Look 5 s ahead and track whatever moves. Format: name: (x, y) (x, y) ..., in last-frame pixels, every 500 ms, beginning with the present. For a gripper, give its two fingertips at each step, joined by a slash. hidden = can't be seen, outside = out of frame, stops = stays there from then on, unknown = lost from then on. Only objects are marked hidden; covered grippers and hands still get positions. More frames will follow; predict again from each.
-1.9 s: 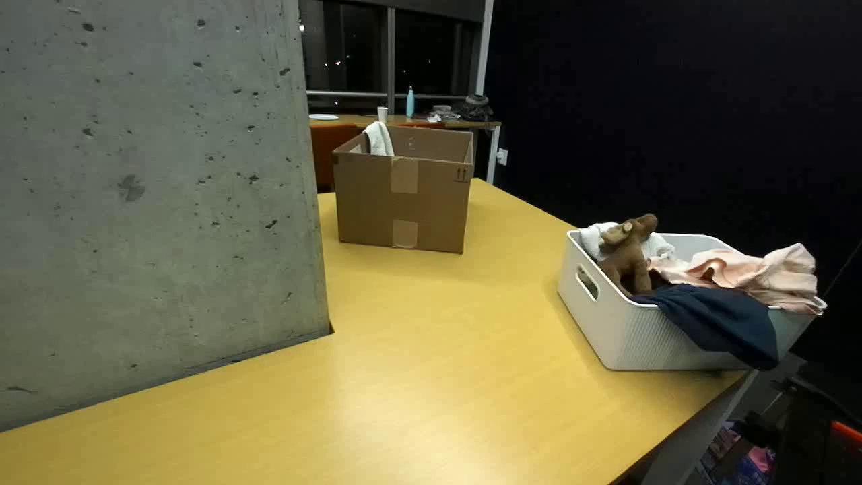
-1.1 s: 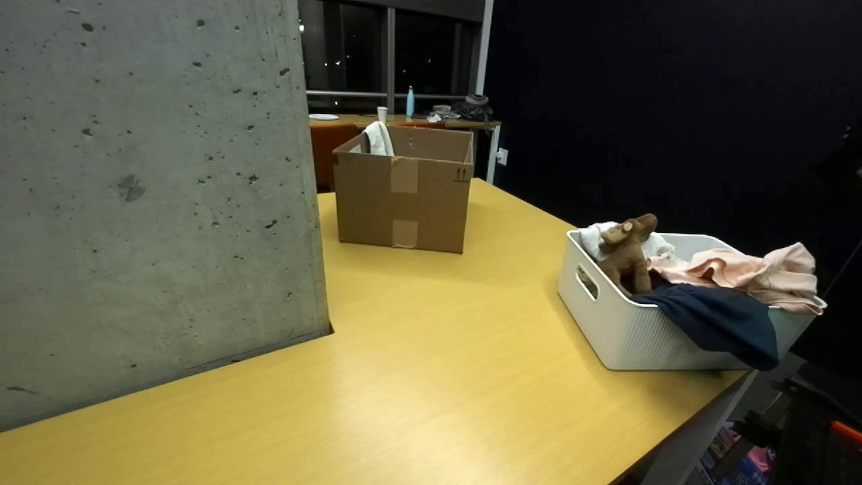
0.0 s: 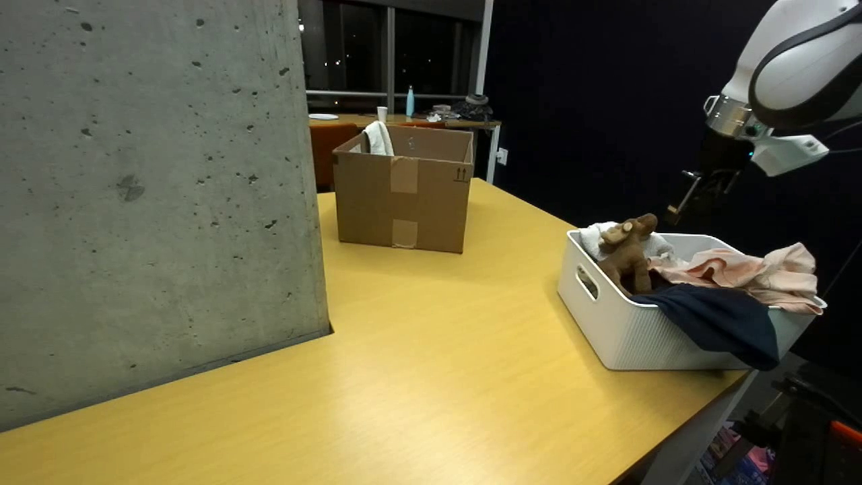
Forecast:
brown plush moose: (624, 257) (624, 257) (621, 260) (621, 262) (617, 243) (593, 185) (562, 219) (531, 277) (500, 336) (481, 337) (489, 334)
gripper: (700, 210)/(672, 222) (657, 213)/(630, 225) (644, 223)/(621, 233) (645, 233)/(636, 236) (644, 209)/(640, 210) (624, 130)/(620, 131) (618, 164)/(615, 166) (562, 278)/(560, 281) (516, 283)/(514, 286) (507, 257)/(499, 268) (607, 198)/(590, 221)

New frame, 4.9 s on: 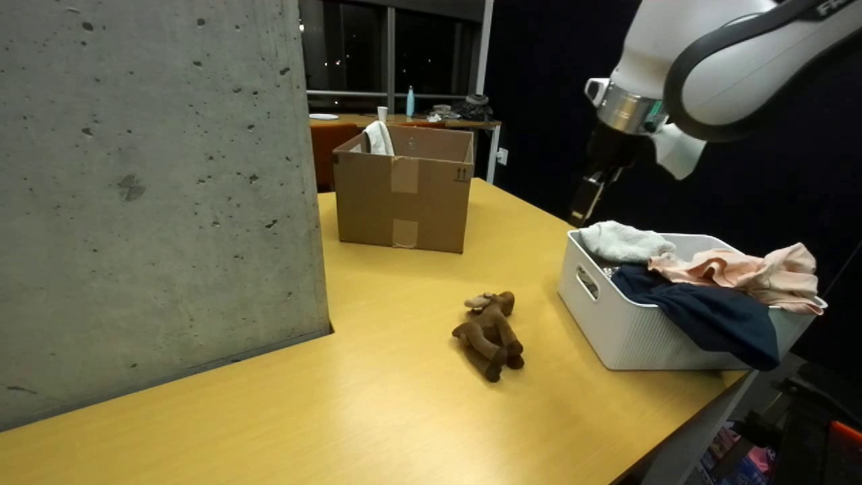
navy blue cloth: (700, 314) (700, 314) (700, 314) (700, 314) (700, 314) (684, 288) (668, 263) (647, 234) (617, 234) (599, 253) (560, 288)
gripper: (589, 203)/(572, 225) (697, 220)/(679, 248) (738, 268)/(722, 301) (728, 295)/(713, 328) (719, 312)/(712, 329) (714, 305)/(714, 306) (697, 235)/(696, 236) (643, 163)/(642, 164) (611, 169)/(610, 170) (564, 217)/(564, 218) (516, 244)/(513, 252)

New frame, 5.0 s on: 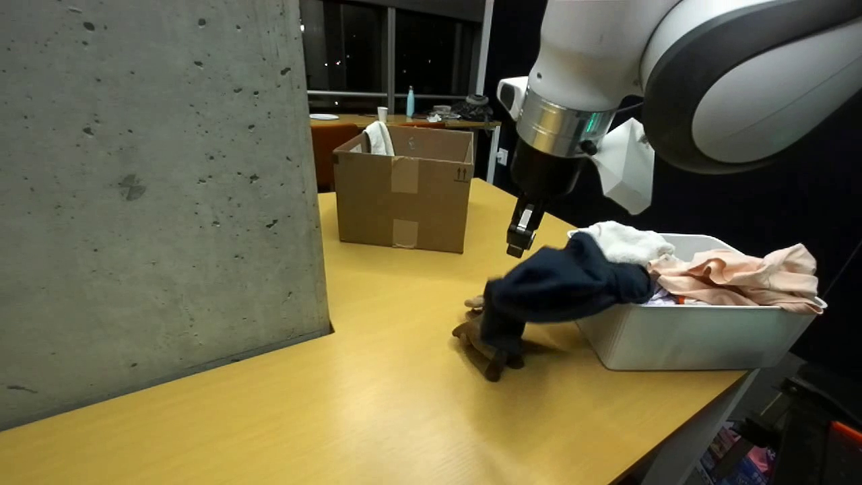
navy blue cloth: (560, 288) (551, 333) (551, 335) (551, 335) (551, 335) (551, 335) (551, 335) (550, 334) (547, 323) (530, 318) (515, 317)
gripper: (516, 244)/(513, 252) (525, 224)/(512, 252) (580, 228)/(563, 260) (598, 272)/(580, 297) (583, 307)/(566, 332) (573, 311)/(558, 332) (559, 320)/(553, 328) (554, 310)/(553, 310) (546, 256)/(545, 257) (493, 221)/(492, 221) (455, 247)/(454, 248)

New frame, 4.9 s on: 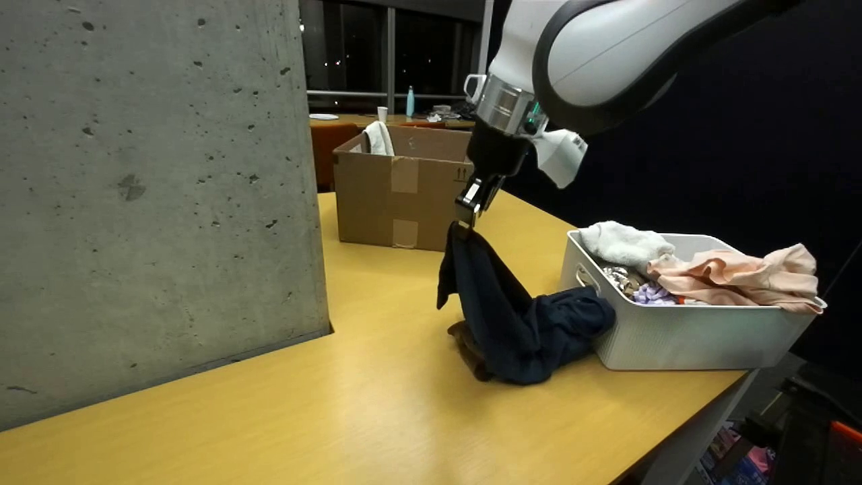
brown plush moose: (482, 337) hidden hidden hidden hidden hidden hidden hidden hidden hidden (465, 331)
navy blue cloth: (516, 315) (513, 323) (510, 331) (508, 338) (508, 338) (507, 339) (506, 339) (505, 339) (499, 338) (492, 336) (483, 334)
gripper: (463, 234)/(462, 235) (438, 270)/(432, 279) (466, 232)/(451, 257) (537, 244)/(522, 271) (541, 304)/(525, 333) (515, 330)/(498, 362) (492, 323)/(476, 356) (494, 315)/(477, 347) (484, 323)/(468, 354) (474, 331)/(464, 348) (455, 328)/(451, 333)

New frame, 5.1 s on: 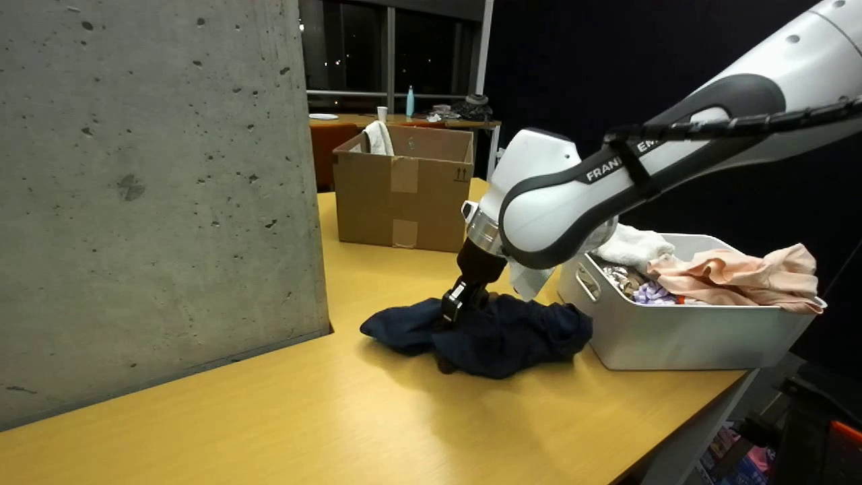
brown plush moose: (465, 331) (441, 339) (427, 344) stops
navy blue cloth: (482, 334) (427, 321) (400, 317) (415, 329) (423, 341) (419, 347) (419, 348) (419, 348) (419, 348) (425, 337) (453, 318)
gripper: (450, 323)/(446, 327) (402, 271)/(396, 274) (387, 260)/(382, 263) (425, 262)/(421, 266) (417, 280)/(409, 291) (458, 240)/(438, 261) (473, 266)/(452, 289) (456, 300)/(438, 325) (452, 313)/(445, 323) (455, 287)/(454, 288) (488, 254)/(487, 255)

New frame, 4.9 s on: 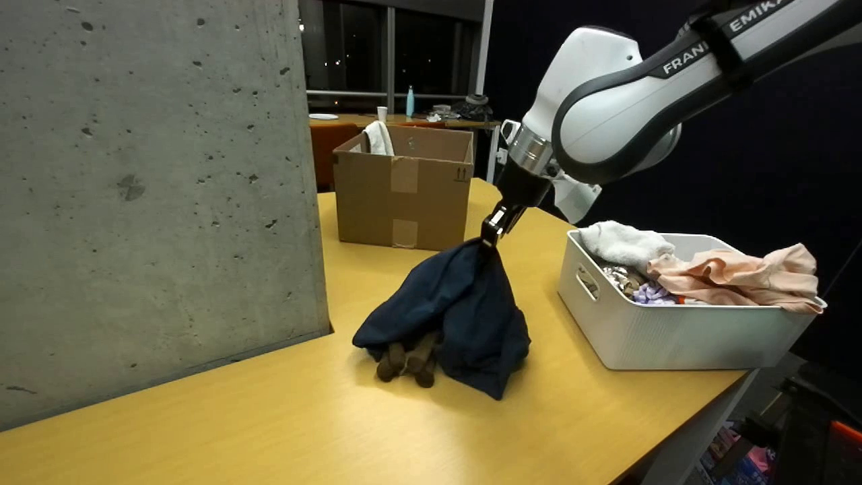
navy blue cloth: (453, 317) (456, 327) stops
gripper: (484, 252)/(483, 253) (503, 283)/(501, 285) (502, 264)/(490, 278) (468, 262)/(447, 289) (443, 314)/(425, 349) (443, 318)/(426, 351) (452, 317)/(436, 348) (460, 311)/(444, 342) (468, 328)/(453, 358) (466, 341)/(460, 353) (456, 321)/(455, 323)

